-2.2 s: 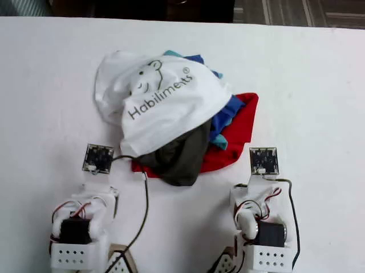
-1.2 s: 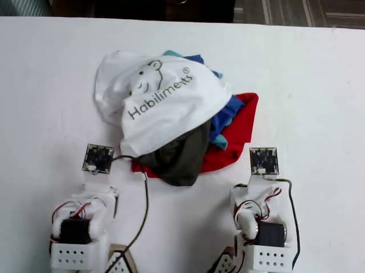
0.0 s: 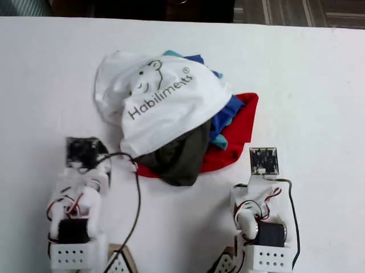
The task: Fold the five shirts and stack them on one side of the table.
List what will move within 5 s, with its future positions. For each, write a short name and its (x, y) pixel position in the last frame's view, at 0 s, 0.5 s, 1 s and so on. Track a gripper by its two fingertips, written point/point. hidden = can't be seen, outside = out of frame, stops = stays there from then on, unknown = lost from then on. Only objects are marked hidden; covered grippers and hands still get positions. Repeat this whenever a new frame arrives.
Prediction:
white printed shirt: (159, 101) (159, 101) (159, 101) (159, 101) (159, 101) (159, 100) (133, 91) (58, 82) (3, 88) (9, 108) (9, 108)
dark olive shirt: (173, 140) (173, 140) (173, 140) (173, 140) (173, 140) (172, 140) (145, 134) (69, 123) (11, 119) (4, 136) (3, 150)
royal blue shirt: (200, 101) (200, 101) (200, 101) (200, 101) (200, 101) (200, 101) (184, 102) (145, 106) (122, 108) stops
teal shirt: (187, 99) (187, 99) (187, 99) (187, 99) (187, 99) (187, 99) (178, 99) (155, 97) (141, 97) stops
red shirt: (193, 132) (193, 132) (193, 132) (193, 132) (193, 132) (193, 132) (187, 131) (178, 131) stops
left gripper: (101, 143)/(92, 144) (72, 137)/(74, 141) (69, 131)/(72, 135) (104, 124)/(97, 125) (139, 118)/(121, 116) (165, 118)/(147, 114) (139, 111)/(130, 107) (87, 92)/(82, 90) outside outside (49, 77)/(20, 85)

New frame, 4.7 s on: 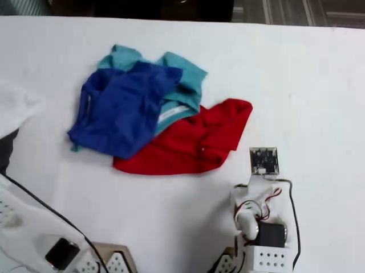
royal blue shirt: (122, 108) (122, 108) (122, 108) (123, 101) (45, 105) (15, 122) (12, 137) (13, 143) (13, 144) stops
teal shirt: (141, 97) (141, 97) (141, 97) (141, 97) (125, 99) (121, 99) (121, 99) (119, 98) (115, 96) (101, 96) (43, 106)
left gripper: outside (49, 77)/(20, 85) (124, 104)/(100, 99) (124, 114)/(114, 110) outside outside (21, 80)/(1, 94) (41, 84)/(25, 95) (75, 93)/(64, 96) (102, 99)/(96, 97) outside

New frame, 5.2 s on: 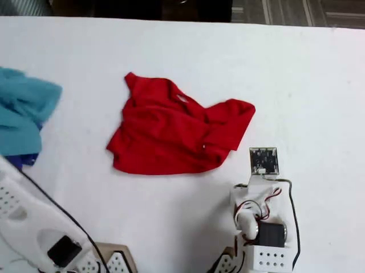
teal shirt: (21, 110) (18, 112) (16, 114) stops
red shirt: (176, 130) (176, 130) (176, 130) (176, 130) (176, 130) (176, 130) (176, 130) (177, 128) (178, 125) (202, 106) (220, 121)
left gripper: outside outside outside outside (24, 27)/(1, 41) outside outside outside outside (34, 151)/(10, 160) (89, 135)/(60, 138)
right gripper: (240, 186)/(248, 186) (241, 176)/(251, 176) (242, 166)/(254, 166) (250, 148)/(264, 147) (267, 118)/(283, 117) (215, 138)/(230, 132) (162, 159)/(176, 147) (143, 159)/(154, 149) (147, 145)/(152, 142) (224, 93)/(230, 91) (301, 102)/(306, 104)

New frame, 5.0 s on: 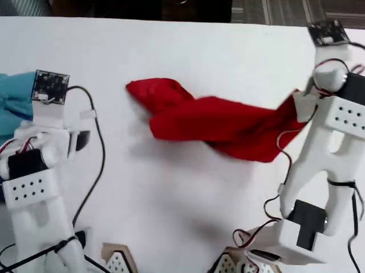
red shirt: (220, 121) (220, 126) (218, 133) (218, 133) (210, 133) (188, 136) (165, 144) (165, 144) (165, 144) (161, 144) (153, 144)
left gripper: (89, 135)/(60, 138) (144, 154)/(116, 149) (177, 160)/(149, 154) (192, 164)/(176, 159) (164, 148)/(158, 146) (113, 119)/(107, 119) (74, 162)/(68, 162) (72, 168)/(68, 167) (72, 168)/(68, 167) (71, 151)/(66, 150) (69, 124)/(64, 124)
right gripper: (301, 102)/(306, 104) (319, 111)/(326, 113) (333, 126)/(353, 133) (333, 131)/(353, 138) (320, 129)/(341, 134) (290, 120)/(313, 123) (203, 89)/(226, 84) (144, 113)/(162, 104) (148, 121)/(159, 114) (169, 96)/(179, 92) (175, 83)/(193, 76)

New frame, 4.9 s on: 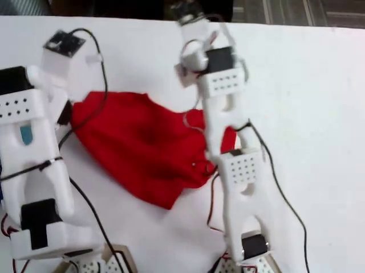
red shirt: (153, 144) (153, 146) (153, 146) (158, 114) (163, 83) (177, 91) (181, 159) (184, 168) (184, 168) (184, 168) (185, 149)
left gripper: (68, 118)/(63, 118) (72, 146)/(67, 146) (72, 144)/(67, 143) (69, 115)/(64, 114) (67, 87)/(62, 86) (88, 104)/(83, 102) (109, 167)/(103, 165) (111, 176)/(106, 173) (111, 176)/(106, 173) (111, 176)/(106, 173) (110, 161)/(105, 158)
right gripper: (183, 76)/(202, 69) (140, 113)/(157, 102) (143, 124)/(152, 117) (176, 95)/(184, 90) (209, 66)/(215, 63) (232, 71)/(238, 69) (243, 174)/(254, 168) (246, 181)/(265, 171) (233, 155)/(250, 150) (230, 145)/(239, 141) (230, 108)/(236, 106)

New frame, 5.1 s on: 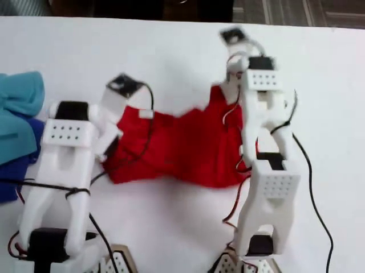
red shirt: (185, 144) (190, 115) (190, 117) (189, 119) (185, 122) (180, 124) (182, 135) (187, 150) (188, 152) (188, 152) (186, 150)
left gripper: (109, 157)/(104, 155) (116, 141)/(111, 139) (121, 163)/(107, 157) (123, 172)/(104, 165) (122, 161)/(103, 156) (121, 150)/(102, 147) (124, 147)/(105, 145) (143, 159)/(124, 153) (152, 148)/(134, 142) (151, 134)/(137, 128) (138, 127)/(133, 124)
right gripper: (230, 100)/(236, 98) (246, 85)/(257, 84) (199, 99)/(214, 93) (179, 112)/(195, 104) (199, 126)/(211, 120) (219, 139)/(227, 135) (239, 172)/(246, 169) (254, 189)/(265, 182) (243, 164)/(262, 156) (220, 151)/(236, 143) (217, 142)/(228, 136)

